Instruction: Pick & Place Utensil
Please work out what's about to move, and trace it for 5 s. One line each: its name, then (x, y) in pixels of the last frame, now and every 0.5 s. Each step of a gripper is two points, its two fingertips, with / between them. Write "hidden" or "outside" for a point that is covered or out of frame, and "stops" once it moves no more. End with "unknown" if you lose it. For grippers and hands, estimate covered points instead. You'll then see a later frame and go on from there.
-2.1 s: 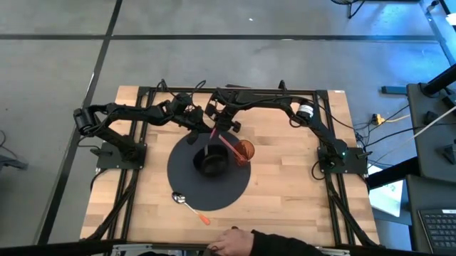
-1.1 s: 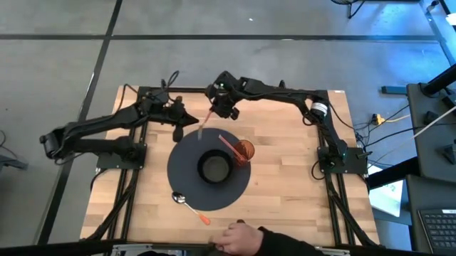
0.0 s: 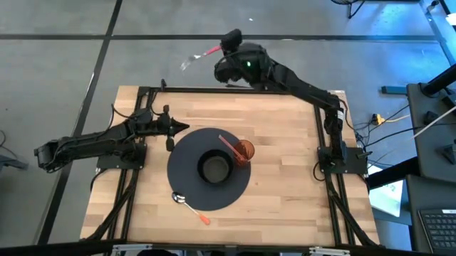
pink-handled fork: (201, 56) (207, 85) (202, 124) (201, 159) (210, 189) (215, 192) (218, 187) (222, 182) stops
robot's right gripper: (225, 44)/(225, 42) (230, 70)/(230, 69) (238, 102)/(238, 100) (221, 162)/(221, 161) (234, 200)/(235, 199) (226, 209)/(227, 208) (226, 200)/(227, 200) (225, 191)/(226, 191) stops

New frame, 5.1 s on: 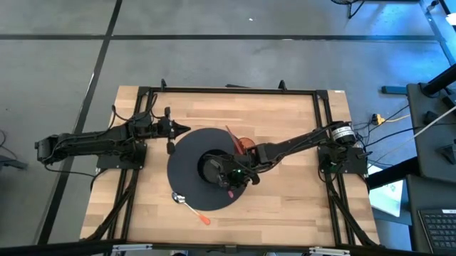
robot's right gripper: (226, 190)/(228, 190) (224, 190)/(228, 190) (222, 193)/(226, 192) (222, 200)/(223, 196) (271, 166)/(271, 165) (288, 133)/(288, 133) (278, 125)/(278, 124) (287, 132)/(287, 131) (290, 128)/(290, 128) stops

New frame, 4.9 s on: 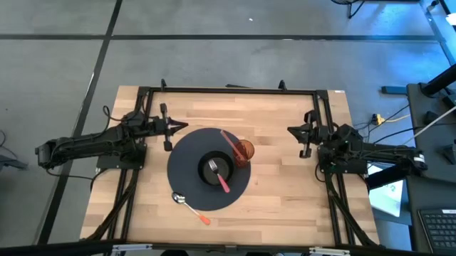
robot's left gripper: (188, 124)/(188, 124) (188, 125)/(188, 126) (189, 127)/(189, 127) (191, 140)/(191, 141) (192, 146)/(192, 146) (199, 168)/(199, 168) (206, 172)/(206, 173) (211, 179)/(211, 184) (209, 187)/(207, 196) (205, 204)/(203, 211) (202, 214)/(199, 220)
robot's right gripper: (288, 129)/(288, 128) (288, 129)/(288, 128) (288, 127)/(288, 126) (288, 125)/(288, 124) (288, 125)/(288, 124) (288, 125)/(289, 124) (288, 125)/(288, 124) (288, 126)/(289, 124) (290, 120)/(290, 119) stops

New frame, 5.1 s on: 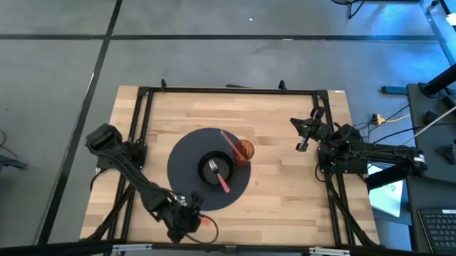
robot's left gripper: (203, 217)/(200, 223) (198, 214)/(194, 220) (198, 208)/(194, 214) (197, 210)/(193, 215) (194, 213)/(193, 214) (194, 213)/(194, 213) (195, 215)/(195, 215) (188, 214)/(187, 216) (192, 212)/(188, 219) (207, 215)/(202, 221) (207, 219)/(203, 224)

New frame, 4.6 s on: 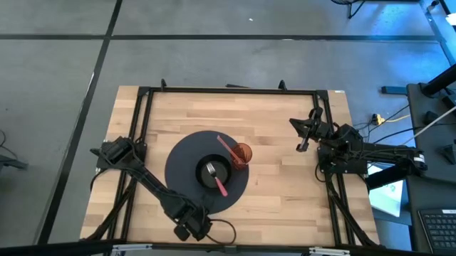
robot's left gripper: (207, 217)/(202, 222) (206, 218)/(202, 223) (204, 217)/(201, 222) (204, 218)/(200, 223) (204, 219)/(199, 225) (201, 221)/(198, 226) (197, 233)/(197, 233) (197, 222)/(197, 222) (190, 216)/(188, 218) (186, 213)/(183, 218) (184, 218)/(184, 219)

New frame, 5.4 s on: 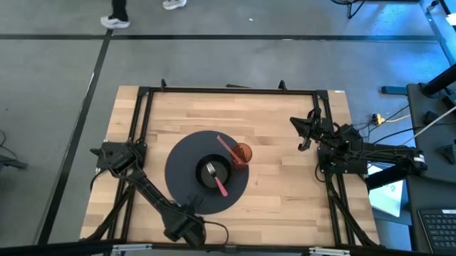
orange-handled spoon: hidden (185, 207) hidden (195, 221) (196, 223) (197, 224) (196, 223) (194, 220) (192, 203) (182, 176) (151, 134)
robot's left gripper: (186, 213)/(186, 213) (186, 205)/(186, 205) (190, 197)/(190, 197) (191, 196)/(191, 196) (203, 216)/(202, 218) (199, 220)/(194, 226) (196, 218)/(192, 222) (192, 215)/(192, 215) (199, 203)/(199, 203) (186, 170)/(186, 170) (161, 131)/(161, 131)

